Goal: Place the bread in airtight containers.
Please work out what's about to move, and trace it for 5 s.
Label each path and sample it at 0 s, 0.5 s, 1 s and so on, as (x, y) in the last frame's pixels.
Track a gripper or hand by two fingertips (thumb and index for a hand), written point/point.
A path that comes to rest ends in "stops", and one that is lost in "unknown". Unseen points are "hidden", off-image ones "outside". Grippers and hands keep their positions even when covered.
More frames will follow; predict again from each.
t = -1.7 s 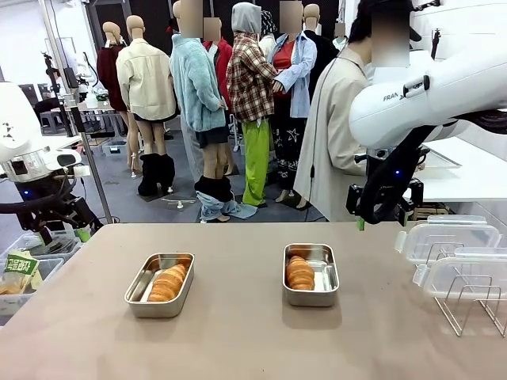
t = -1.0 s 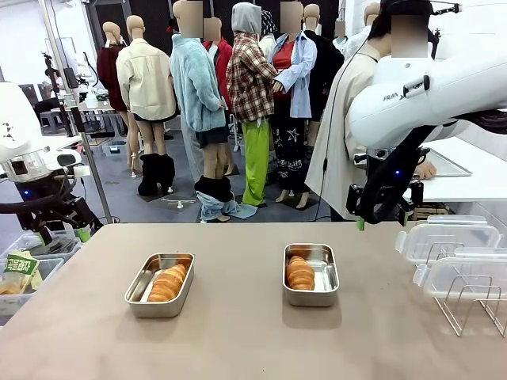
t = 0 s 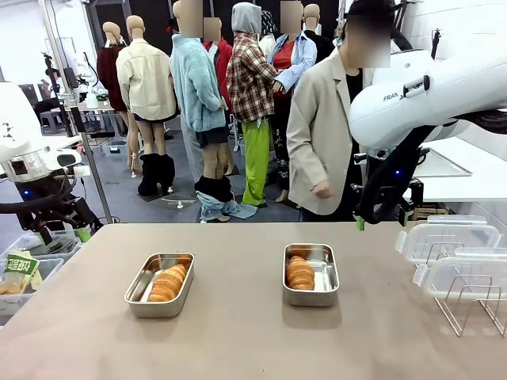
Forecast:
hand on the left: (334, 191)/(329, 196) (299, 202)/(295, 207) (265, 213)/(261, 218) (245, 221)/(242, 225) outside outside outside outside outside outside outside
robot's right gripper: (401, 227)/(361, 230) (401, 227)/(361, 230) (401, 227)/(361, 230) (401, 227)/(361, 230) (401, 227)/(361, 230) (401, 227)/(361, 230) (401, 227)/(361, 230) (414, 226)/(375, 234) (462, 231)/(451, 253) (460, 232)/(457, 254) (448, 232)/(463, 254)

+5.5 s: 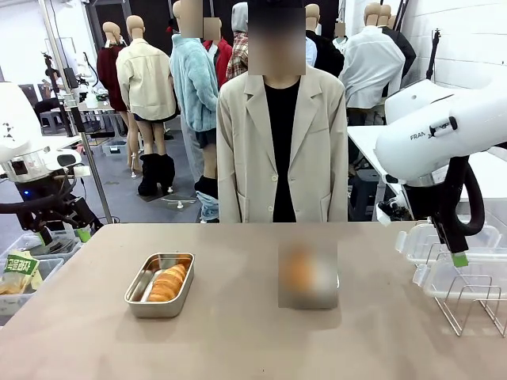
clear plastic snap lid: (473, 275) (473, 275) (473, 274) (474, 272) (473, 267) (452, 243) (418, 209) (384, 174) (360, 160) (345, 158) (349, 158)
hand on the right: outside outside outside outside outside outside outside outside outside (359, 183)/(355, 192) (366, 169)/(370, 171)
robot's right gripper: (448, 245)/(461, 267) (445, 255)/(456, 278) (449, 259)/(458, 278) (451, 266)/(454, 273) (451, 263)/(452, 265) (453, 252)/(454, 254) (440, 212)/(441, 215) (384, 162)/(385, 165) (331, 156)/(331, 159) (327, 151)/(327, 154) (330, 152)/(330, 155)

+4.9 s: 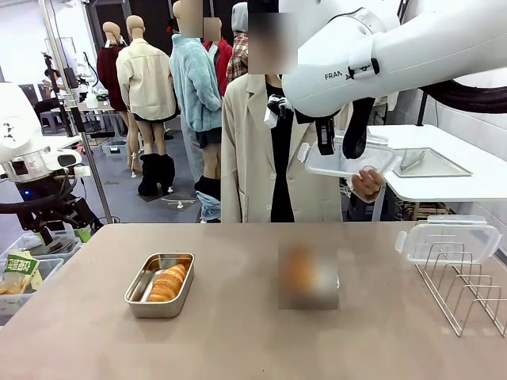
clear plastic snap lid: (349, 157) (349, 161) (331, 171) (318, 166) (305, 164) (301, 169) (296, 182) (297, 179) (292, 196) (292, 223) (305, 254)
hand on the left: outside outside outside outside outside outside (258, 207)/(254, 213) (277, 190)/(275, 197) (278, 195)/(272, 204) (273, 218)/(262, 230) (285, 250)/(270, 261)
hand on the right: (367, 169)/(371, 170) (363, 170)/(366, 173) (338, 177)/(344, 183) (325, 174)/(330, 179) (316, 172)/(320, 175) (313, 175)/(316, 178) (315, 178)/(311, 192) (314, 193)/(305, 203) (309, 202)/(309, 212) (314, 216)/(324, 228) (327, 246)/(341, 254)
robot's right gripper: (329, 152)/(329, 154) (335, 149)/(335, 156) (368, 128)/(371, 148) (422, 141)/(435, 160) (432, 158)/(446, 175) stops

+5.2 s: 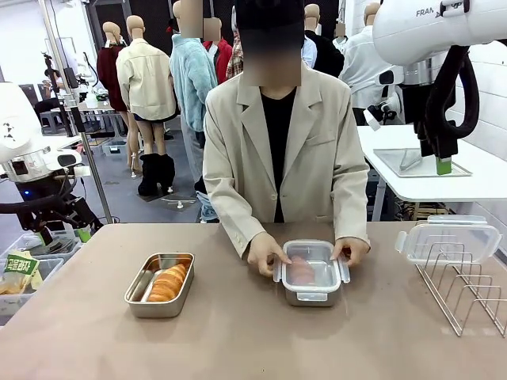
hand on the left: (290, 263)/(273, 274) (288, 266)/(276, 271) (303, 275)/(292, 281) (311, 269)/(303, 280) (276, 225)/(269, 234) outside outside outside outside outside outside
hand on the right: (332, 258)/(349, 264) (327, 257)/(340, 271) (314, 249)/(327, 262) (306, 232)/(313, 242) (307, 200)/(307, 207) outside outside outside outside outside outside
robot's right gripper: (429, 157)/(443, 174) (429, 157)/(443, 174) (429, 157)/(443, 174) (429, 157)/(443, 174) (429, 157)/(443, 174) (429, 157)/(443, 174) (429, 157)/(443, 174) (429, 157)/(443, 174) (429, 157)/(443, 174) (430, 159)/(444, 176) (428, 184)/(441, 200)

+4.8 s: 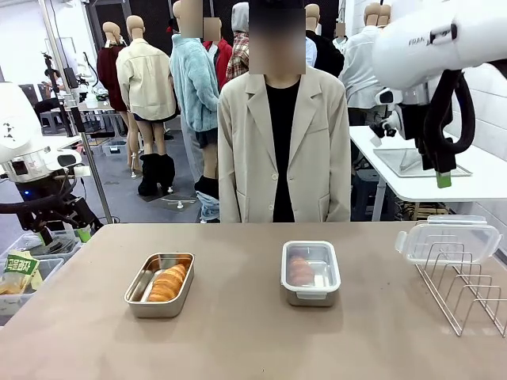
clear plastic snap lid: (451, 242) (451, 242) (451, 242) (450, 241) (450, 241) (451, 232) (451, 223) (430, 158) (387, 130) (357, 133) (352, 142)
hand on the right: outside outside outside outside outside outside outside (312, 221)/(315, 226) (321, 190)/(318, 200) (346, 151)/(342, 160) (349, 149)/(351, 151)
robot's right gripper: (430, 172)/(444, 189) (428, 201)/(438, 218) (427, 216)/(431, 235) (425, 226)/(429, 244) (427, 230)/(429, 240) (430, 232)/(430, 234) (431, 220)/(432, 221) (430, 146)/(431, 148) (362, 127)/(363, 129) (344, 131)/(345, 133) (345, 126)/(347, 132)

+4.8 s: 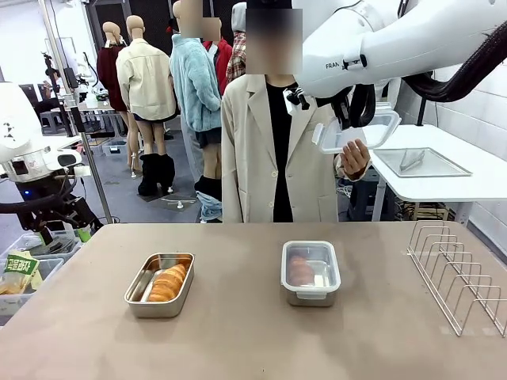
clear plastic snap lid: (357, 131) (344, 160) (331, 178) (318, 178) (305, 179) (295, 182) (278, 191) (229, 222) (180, 253) (160, 271) (159, 276)
hand on the left: outside outside outside outside outside outside (254, 189)/(253, 202) (207, 219)/(201, 229) (159, 249)/(148, 256) (140, 267)/(125, 273) (139, 274)/(124, 279)
hand on the right: (353, 140)/(357, 140) (342, 162)/(342, 167) (332, 176)/(328, 183) (322, 176)/(316, 184) (312, 176)/(304, 184) (307, 179)/(303, 194) (297, 189)/(299, 212) (250, 218)/(256, 236) (204, 248)/(213, 261) (184, 266)/(196, 275) (183, 272)/(196, 279)
robot's right gripper: (344, 128)/(345, 130) (350, 118)/(356, 131) (385, 112)/(406, 128) (423, 142)/(456, 151) (424, 153)/(447, 167) (419, 155)/(439, 170) stops

